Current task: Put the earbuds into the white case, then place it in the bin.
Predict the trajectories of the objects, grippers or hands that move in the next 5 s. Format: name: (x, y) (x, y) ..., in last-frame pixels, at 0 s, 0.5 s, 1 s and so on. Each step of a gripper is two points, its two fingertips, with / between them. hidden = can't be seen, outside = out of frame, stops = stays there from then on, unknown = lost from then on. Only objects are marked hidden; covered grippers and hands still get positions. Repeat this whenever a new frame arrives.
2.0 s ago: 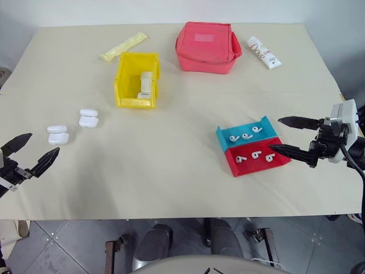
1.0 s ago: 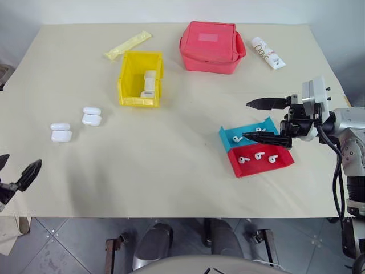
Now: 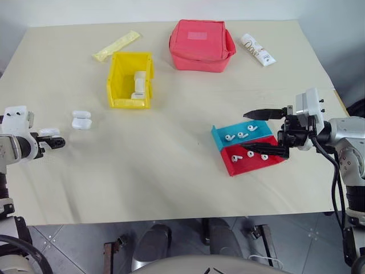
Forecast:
white earbud charging case: (50, 138) (52, 137) (53, 137) (54, 138) (72, 116) (123, 113) (169, 128) (181, 136) (192, 145) (196, 150) (196, 151)
white earbud: (265, 156) (266, 156) (266, 156) (266, 156) (266, 156) hidden (271, 158) (270, 158) (272, 159) hidden hidden
left gripper: (60, 142)/(65, 142) (60, 141)/(66, 141) (60, 139)/(66, 139) (60, 139)/(66, 139) (70, 116)/(88, 120) (118, 108)/(138, 126) (168, 119)/(180, 142) (180, 126)/(190, 151) (191, 136)/(202, 161) (195, 139)/(206, 165) (195, 140)/(206, 166)
right gripper: (243, 115)/(240, 144) (244, 116)/(241, 146) (245, 116)/(242, 146) (246, 114)/(242, 143) (251, 116)/(248, 146) (257, 125)/(247, 154) (298, 165)/(281, 187) (289, 155)/(269, 181) (268, 152)/(261, 170) (258, 150)/(256, 160) (255, 150)/(254, 160)

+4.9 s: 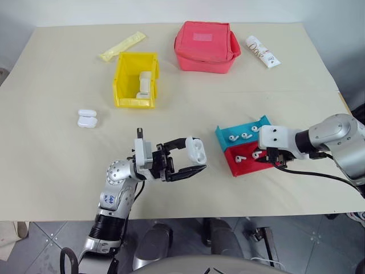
white earbud charging case: (196, 151) (196, 151) (196, 150) (199, 150) (203, 150) (207, 149) (211, 144) (211, 141) (215, 140) (211, 139) (210, 136)
white earbud: (257, 155) (257, 154) (256, 155) (248, 149) (239, 143) (230, 133) (216, 130) (213, 130) (217, 131) (211, 129) (210, 126)
left gripper: (195, 140)/(206, 166) (195, 140)/(206, 167) (194, 139)/(206, 165) (198, 139)/(210, 165) (202, 140)/(213, 165) (206, 140)/(215, 165) (211, 135)/(218, 162) (211, 133)/(218, 158) (214, 132)/(221, 158) (210, 131)/(219, 156) (209, 128)/(218, 153)
right gripper: (255, 150)/(254, 160) (254, 150)/(254, 159) (253, 150)/(253, 160) (245, 144)/(244, 154) (237, 138)/(235, 147) (228, 129)/(225, 136) (216, 125)/(212, 133) (213, 124)/(209, 132) (216, 125)/(212, 134) (211, 123)/(207, 132) (210, 120)/(206, 129)

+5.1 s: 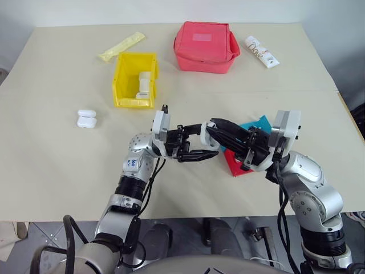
left gripper: (209, 128)/(218, 152) (211, 129)/(219, 154) (212, 128)/(219, 154) (211, 128)/(217, 153) (212, 130)/(218, 155) (209, 128)/(216, 154) (206, 127)/(213, 150) stops

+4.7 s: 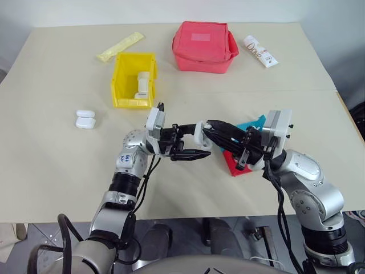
white earbud charging case: (203, 136) (204, 132) (202, 126) (193, 118) (176, 111) (177, 118) (178, 122) (179, 123) (179, 124) (178, 127) (176, 128)
white earbud: (207, 127) (208, 126) (206, 121) (196, 113) (179, 107) (179, 113) (180, 117) (180, 118) (181, 118) (179, 122) (178, 123)
left gripper: (204, 128)/(211, 153) (204, 125)/(211, 149) (202, 118)/(210, 142) (193, 111)/(202, 133) (175, 106)/(185, 126) (176, 112)/(187, 132) (176, 115)/(188, 136) (176, 116)/(190, 136) (177, 117)/(191, 137) (176, 120)/(189, 140) (175, 121)/(188, 141)
right gripper: (207, 121)/(202, 129) (209, 121)/(202, 135) (234, 117)/(220, 139) (275, 123)/(255, 148) (320, 147)/(295, 168) (273, 118)/(261, 140) (256, 118)/(249, 132) (247, 120)/(243, 129) (245, 128)/(241, 133) (242, 131)/(239, 136) (241, 135)/(237, 140)

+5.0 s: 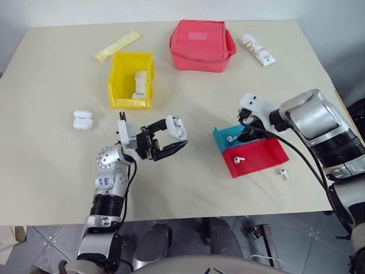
white earbud charging case: (176, 128) (176, 128) (175, 127) (175, 127) (179, 128) (194, 129) (205, 127) (204, 126) (203, 126) (203, 128) (205, 129)
white earbud: (178, 123) (178, 123) (177, 122) (177, 122) (181, 123) (197, 124) (209, 121) (208, 121) (207, 121) (207, 123) (211, 124)
white earbud: hidden hidden hidden (242, 135) (236, 135) (222, 130) (204, 127) (205, 129) (205, 131) (206, 132) (210, 132)
left gripper: (175, 121)/(188, 141) (174, 121)/(187, 141) (174, 121)/(187, 140) (174, 120)/(187, 140) (178, 121)/(190, 141) (193, 122)/(203, 145) (205, 119)/(212, 143) (204, 119)/(211, 142) (203, 119)/(210, 142) (203, 121)/(209, 144) (205, 122)/(212, 145)
right gripper: (241, 135)/(237, 140) (242, 134)/(239, 139) (243, 133)/(241, 139) (243, 132)/(240, 138) (238, 131)/(235, 138) (224, 127)/(220, 135) (208, 126)/(201, 131) (209, 127)/(202, 133) (209, 130)/(202, 135) (209, 130)/(204, 132) (212, 130)/(208, 130)

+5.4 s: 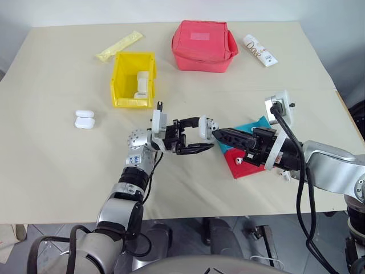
white earbud charging case: (208, 129) (206, 127) (204, 126) (203, 125) (202, 125) (201, 125) (201, 125) (202, 124) (202, 119) (195, 108) (187, 106)
white earbud: (213, 125) (211, 123) (209, 122) (208, 122) (206, 122) (205, 122) (205, 122) (206, 121) (205, 115) (199, 103) (192, 103)
white earbud: (214, 132) (210, 131) (208, 130) (206, 130) (205, 130) (204, 130) (204, 129) (205, 129) (205, 123) (199, 112) (191, 111)
left gripper: (207, 121)/(214, 145) (205, 120)/(213, 143) (204, 121)/(212, 142) (203, 121)/(210, 142) (202, 121)/(209, 142) (201, 120)/(208, 142) (201, 120)/(208, 142) (202, 120)/(209, 141) (202, 114)/(210, 134) (194, 104)/(203, 123) (186, 104)/(195, 120)
right gripper: (216, 131)/(212, 132) (213, 130)/(208, 133) (211, 130)/(206, 134) (210, 130)/(204, 135) (209, 131)/(204, 136) (208, 131)/(203, 137) (205, 132)/(202, 137) (208, 135)/(205, 140) (215, 143)/(212, 147) (230, 144)/(228, 148) (250, 129)/(248, 132)

